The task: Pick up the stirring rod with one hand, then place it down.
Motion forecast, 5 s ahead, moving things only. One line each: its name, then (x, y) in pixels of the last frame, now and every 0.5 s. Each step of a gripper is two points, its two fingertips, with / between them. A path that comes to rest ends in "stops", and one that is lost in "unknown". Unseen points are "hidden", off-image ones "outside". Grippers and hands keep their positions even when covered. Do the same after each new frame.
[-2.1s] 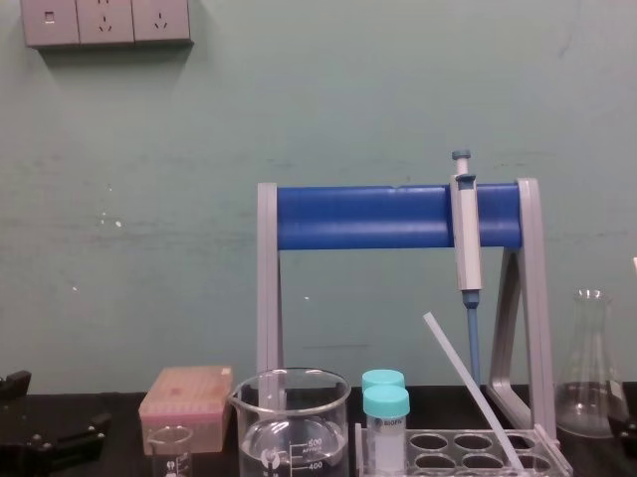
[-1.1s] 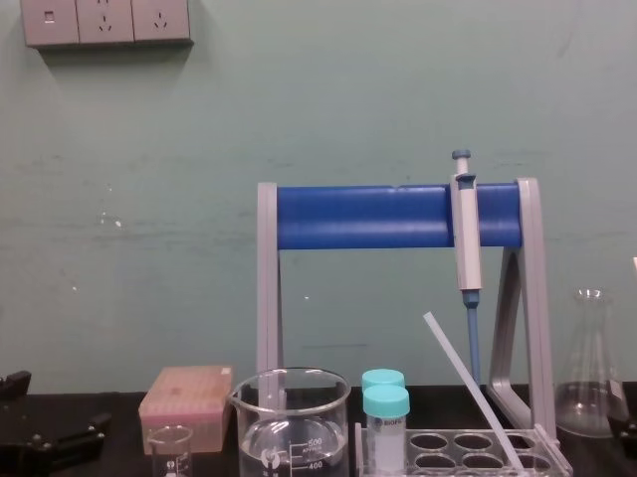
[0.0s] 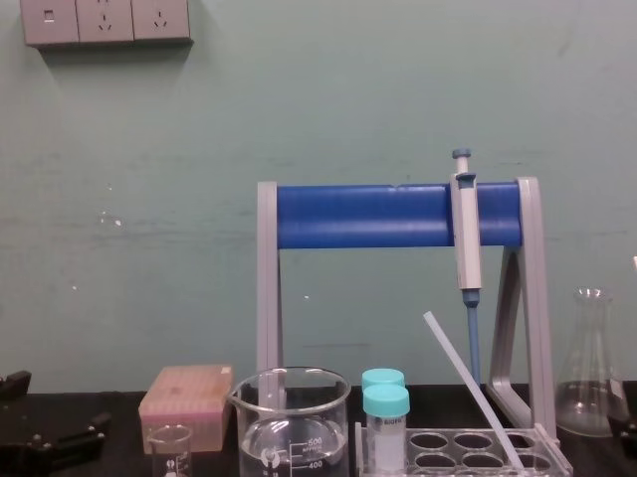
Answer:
white stirring rod: (485, 408) (485, 408) (485, 408) (485, 408) (485, 408) (485, 408) (485, 408) (487, 407) (495, 351) (503, 281) (510, 246)
right gripper: (613, 424)/(635, 389) (604, 350)/(635, 313) (503, 312)/(565, 271) (447, 345)/(501, 314) (424, 367)/(475, 342) (423, 373)/(472, 351) (430, 370)/(463, 354) (444, 367)/(456, 360) (459, 304)/(470, 299) (475, 226)/(489, 221) (486, 186)/(503, 181)

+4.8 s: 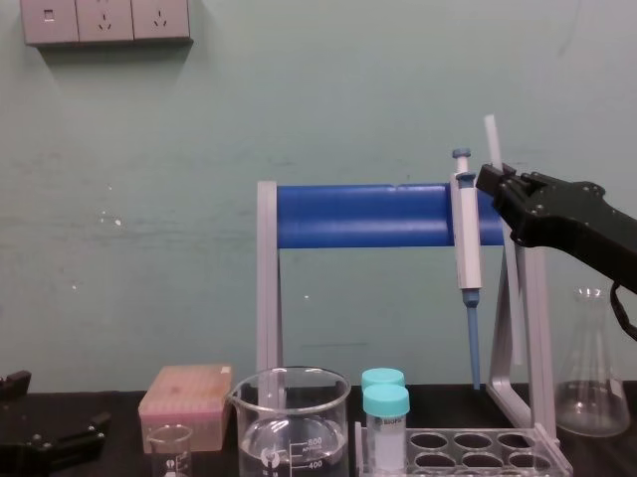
white stirring rod: (509, 240) (513, 256) (518, 273) (520, 279) (520, 279) (520, 279) (520, 279) (520, 279) (519, 280) (518, 281) (517, 292)
right gripper: (484, 180)/(501, 174) (490, 196)/(507, 190) (496, 212)/(514, 207) (499, 219)/(517, 214) (499, 219)/(517, 214) (499, 219)/(517, 214) (499, 219)/(517, 214) (499, 219)/(517, 214) (498, 219)/(516, 214) (495, 220)/(514, 216) (492, 229)/(511, 225)

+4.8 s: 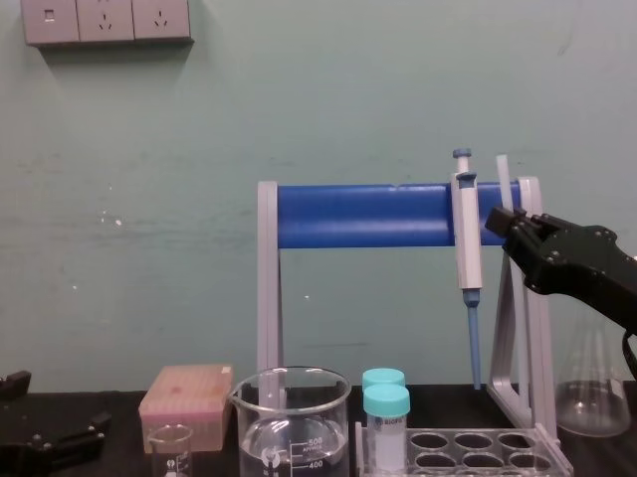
white stirring rod: (517, 282) (519, 306) (513, 324) (503, 350) (493, 376) (489, 391) (489, 403) stops
right gripper: (494, 221)/(513, 217) (491, 241)/(510, 236) (484, 259)/(503, 255) (472, 291)/(489, 287) (460, 322)/(476, 318) (453, 337)/(470, 332) (445, 338)/(468, 327) (435, 342)/(474, 323) (468, 237)/(527, 222) (571, 315)/(635, 311) (569, 361)/(635, 356)

